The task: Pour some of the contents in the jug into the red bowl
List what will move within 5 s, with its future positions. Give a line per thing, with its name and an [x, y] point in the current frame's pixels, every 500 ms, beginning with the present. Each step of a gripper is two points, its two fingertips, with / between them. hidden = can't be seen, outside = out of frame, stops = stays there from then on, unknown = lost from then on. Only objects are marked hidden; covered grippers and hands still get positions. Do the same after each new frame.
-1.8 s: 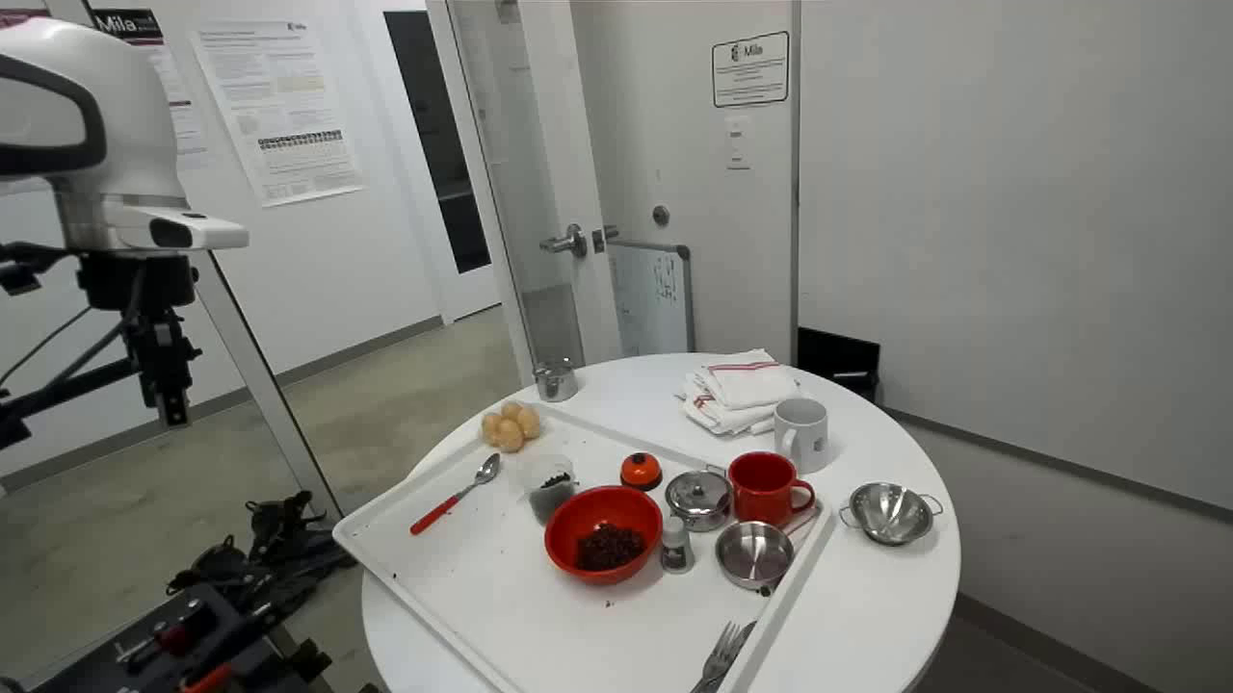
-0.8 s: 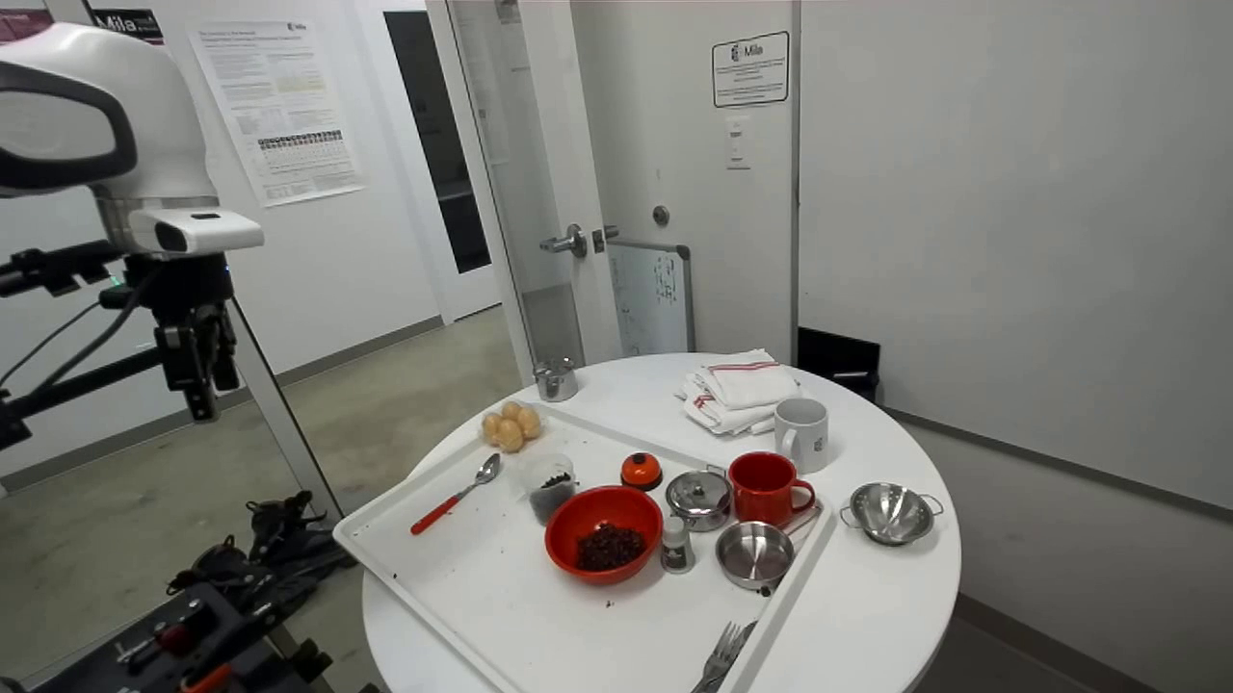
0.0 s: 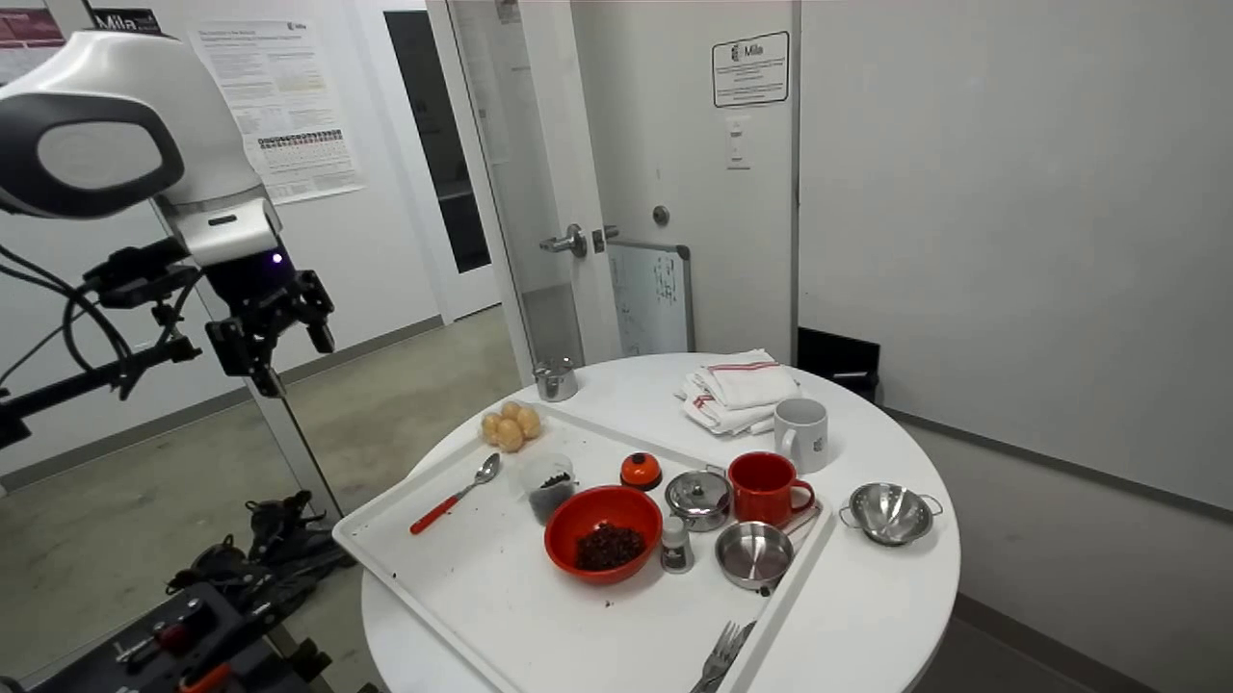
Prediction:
clear plastic jug with dark beans: [549, 489] [549, 489] [549, 489] [549, 489] [549, 489] [549, 489] [549, 489] [548, 488] [547, 487] [535, 472] [522, 455]
gripper: [282, 394]/[328, 353] [292, 396]/[340, 356] [383, 412]/[425, 375] [404, 442]/[444, 406] [413, 460]/[455, 425] [444, 490]/[488, 458] [467, 474]/[508, 447] [486, 486]/[523, 464] [504, 488]/[521, 477] [508, 482]/[518, 475] [485, 452]/[495, 446]

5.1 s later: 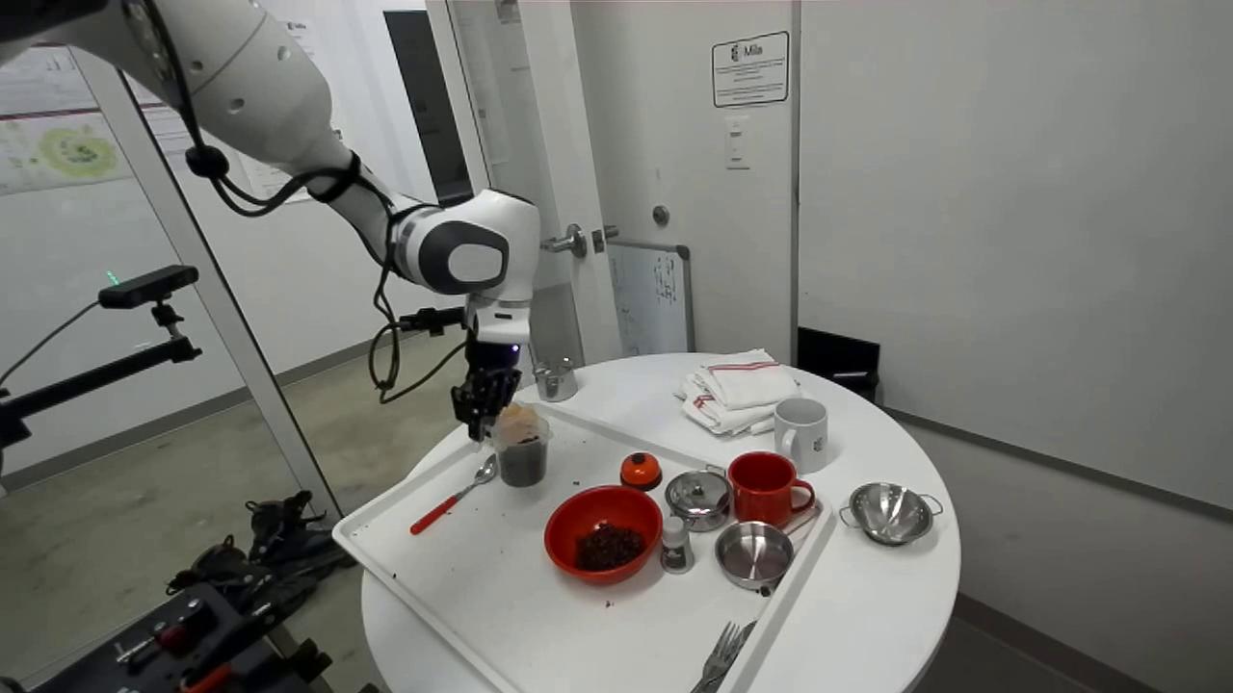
clear plastic jug with dark beans: [518, 450] [522, 440] [512, 447] [503, 450] [517, 433] [504, 425] [499, 415] [512, 398] [521, 385] stops
gripper: [478, 443]/[489, 437] [481, 421]/[496, 415] [467, 429]/[481, 424] [460, 428]/[474, 424] [484, 406]/[497, 400] [481, 404]/[493, 396] [453, 382]/[465, 374] [477, 354]/[491, 347] [488, 344]/[503, 338] stops

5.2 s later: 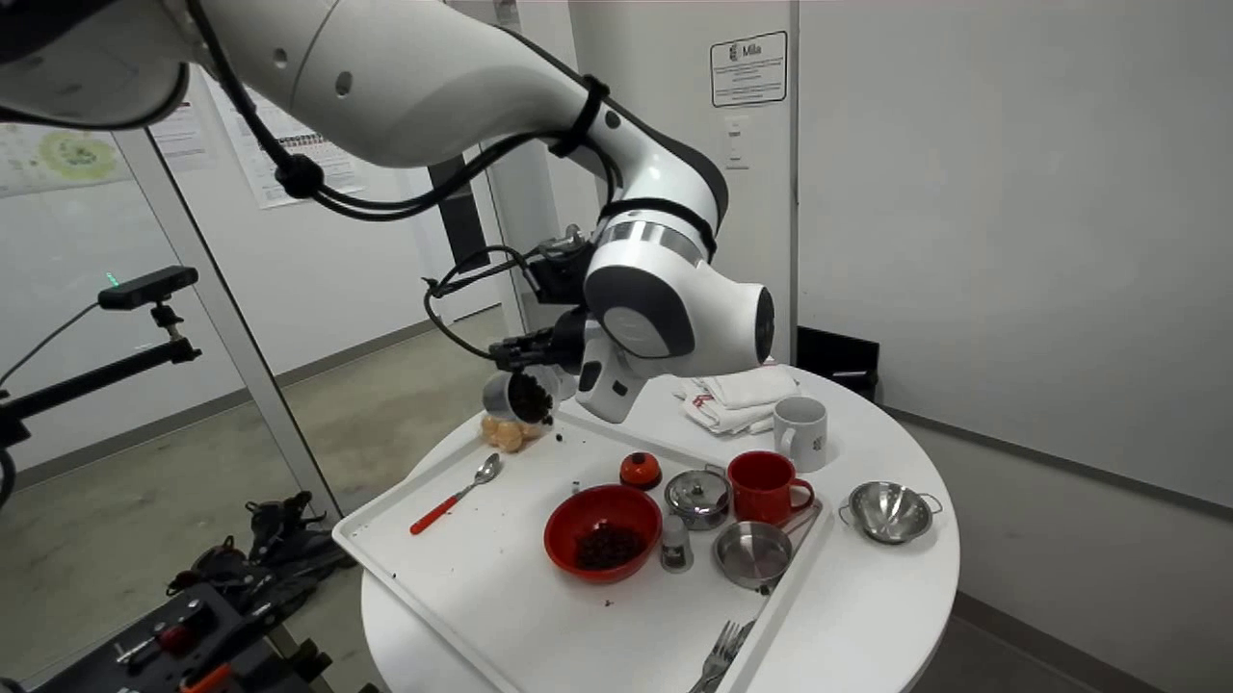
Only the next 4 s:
clear plastic jug with dark beans: [522, 395] [537, 427] [554, 427] [522, 442] [521, 473] [519, 508] [510, 519] stops
gripper: [488, 359]/[502, 354] [497, 403]/[510, 398] [516, 411]/[527, 404] [474, 430]/[484, 423] [484, 463]/[495, 455] [476, 495]/[488, 487] [462, 510]/[484, 496] [459, 502]/[500, 476] [469, 449]/[509, 422]

